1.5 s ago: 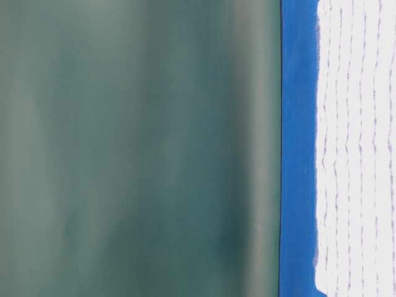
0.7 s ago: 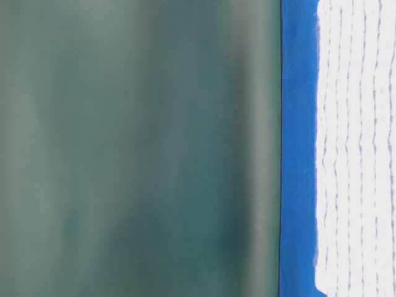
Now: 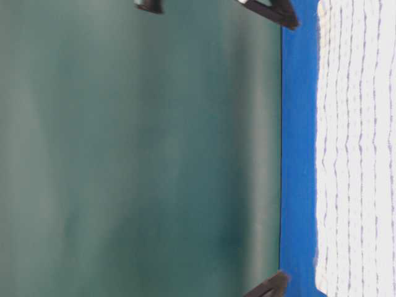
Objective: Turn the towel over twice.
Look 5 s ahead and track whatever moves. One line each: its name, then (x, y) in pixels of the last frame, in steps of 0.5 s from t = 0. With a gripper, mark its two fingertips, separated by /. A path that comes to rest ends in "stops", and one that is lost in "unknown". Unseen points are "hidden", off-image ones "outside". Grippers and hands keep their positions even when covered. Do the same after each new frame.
blue-striped white towel: (358, 148) (356, 148) (354, 148) (321, 149) (266, 150) (230, 152) (222, 149) (274, 148) (338, 148) (362, 148) (362, 148)
left gripper: (288, 277)/(282, 273) (300, 276)/(295, 272) (313, 275)/(308, 271) (264, 264)/(261, 261) (174, 247)/(171, 244) (124, 250)/(122, 247) (125, 286)/(120, 283) outside outside outside outside
right gripper: (298, 25)/(293, 28) (300, 26)/(297, 29) (303, 28)/(300, 31) (258, 35)/(255, 39) (180, 47)/(178, 50) (128, 42)/(127, 46) outside outside outside outside outside

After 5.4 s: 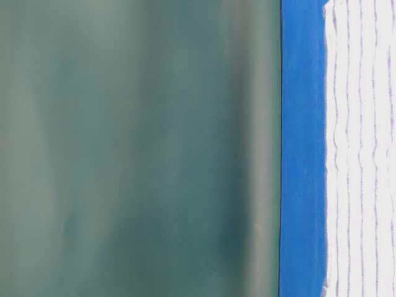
blue-striped white towel: (362, 148) (362, 148) (362, 148) (362, 148) (362, 148) (362, 148) (353, 149) (313, 148) (252, 138) (222, 140) (235, 143)
left gripper: outside outside outside (291, 279)/(274, 279) (322, 276)/(304, 278) (342, 277)/(337, 275) (322, 274)/(318, 270) (240, 251)/(237, 248) (178, 238)/(176, 235) (153, 248)/(151, 244) (185, 277)/(181, 274)
right gripper: outside outside (223, 1)/(213, 2) (262, 12)/(255, 16) (315, 20)/(312, 24) (335, 23)/(331, 27) (320, 25)/(317, 29) (258, 24)/(255, 27) (178, 30)/(176, 34) (148, 23)/(146, 27) outside

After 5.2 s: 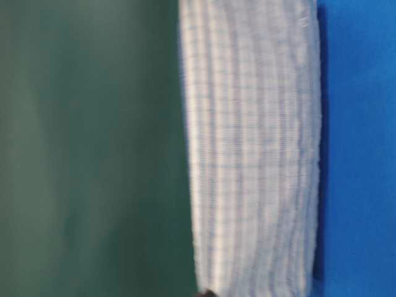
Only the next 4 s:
blue-striped white towel: (254, 144) (332, 146) (358, 149) stops

